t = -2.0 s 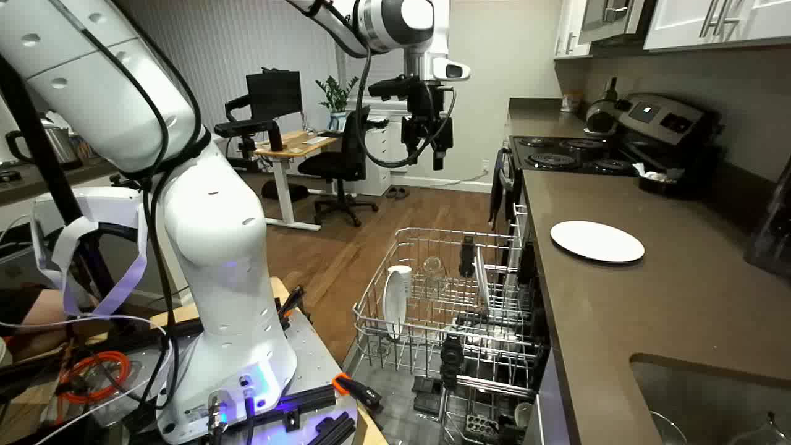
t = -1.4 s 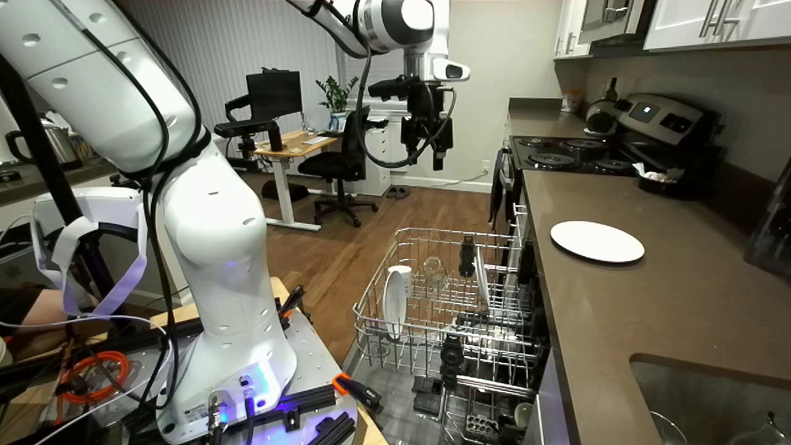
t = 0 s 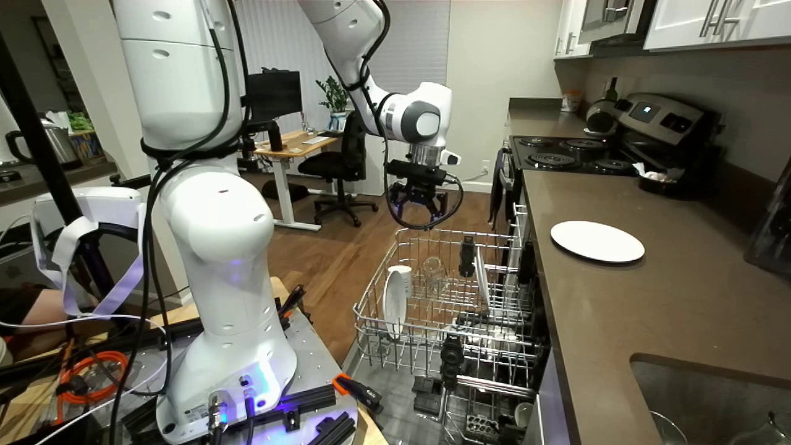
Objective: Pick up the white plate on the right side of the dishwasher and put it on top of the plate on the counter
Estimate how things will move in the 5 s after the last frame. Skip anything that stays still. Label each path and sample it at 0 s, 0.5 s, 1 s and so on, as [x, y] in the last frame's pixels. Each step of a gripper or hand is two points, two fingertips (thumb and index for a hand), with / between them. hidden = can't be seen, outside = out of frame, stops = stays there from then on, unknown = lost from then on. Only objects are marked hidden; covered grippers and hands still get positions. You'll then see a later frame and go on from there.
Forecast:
white plate: [394, 304] [394, 304] [394, 304] [394, 304] [394, 304] [394, 304] [394, 304] [395, 304] [398, 300] [405, 286] [416, 268]
gripper: [430, 229]/[400, 221] [414, 247]/[387, 239] [414, 269]/[387, 260] [413, 287]/[386, 276] [413, 285]/[386, 273] [414, 283]/[388, 273] [409, 287]/[388, 279] [396, 290]/[388, 287] [399, 289]/[395, 287] [404, 274]/[400, 272] [417, 251]/[412, 249]

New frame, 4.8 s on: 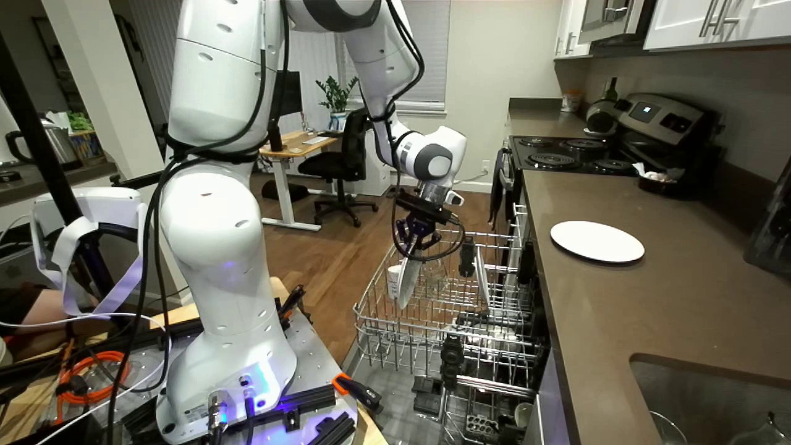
white plate: [410, 274] [424, 259] [436, 244] [458, 233] [480, 223] [501, 213] [523, 208] [553, 215] [576, 226] [591, 229] [601, 231]
human hand: outside outside outside outside outside [14, 117]/[31, 125] [45, 127]/[63, 132] [72, 146]/[89, 147] [87, 155]/[106, 156] [94, 159]/[113, 160] [98, 163]/[117, 164]
gripper: [410, 260]/[406, 258] [422, 240]/[417, 239] [431, 224]/[427, 225] [451, 218]/[446, 219] [474, 211]/[469, 213] [487, 199]/[483, 201] [508, 195]/[503, 199] [538, 203]/[534, 206] [558, 213]/[553, 217] [573, 215]/[569, 219] [579, 219]/[575, 222]

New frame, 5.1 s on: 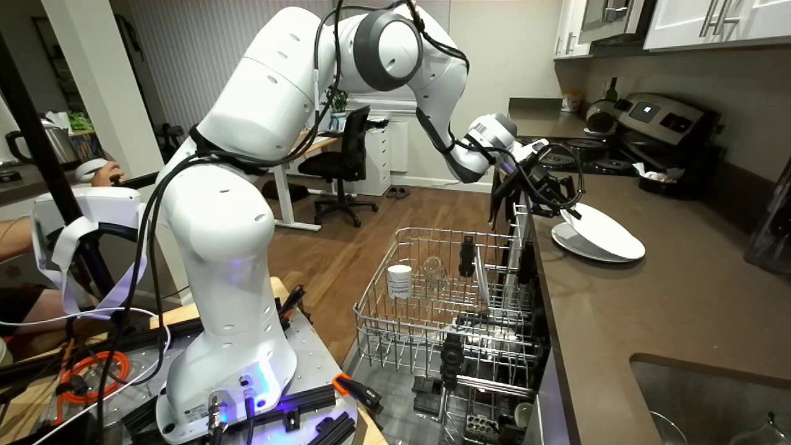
white plate: [602, 231] [604, 232] [601, 235] [596, 235] [591, 234] stops
human hand: [99, 163]/[117, 164] [100, 165]/[119, 167] [95, 164]/[114, 166] [94, 160]/[114, 161] [95, 159]/[117, 160] [96, 158]/[120, 159] [96, 155]/[119, 155] [92, 151]/[116, 151] [82, 145]/[108, 149] outside outside
gripper: [580, 218]/[576, 222] [587, 216]/[579, 223] [588, 214]/[570, 229] [585, 210]/[563, 228] [582, 208]/[556, 227] [582, 208]/[553, 227] [581, 210]/[552, 226] [579, 208]/[548, 223] [571, 206]/[540, 219] [546, 205]/[514, 212] [493, 199]/[463, 202]

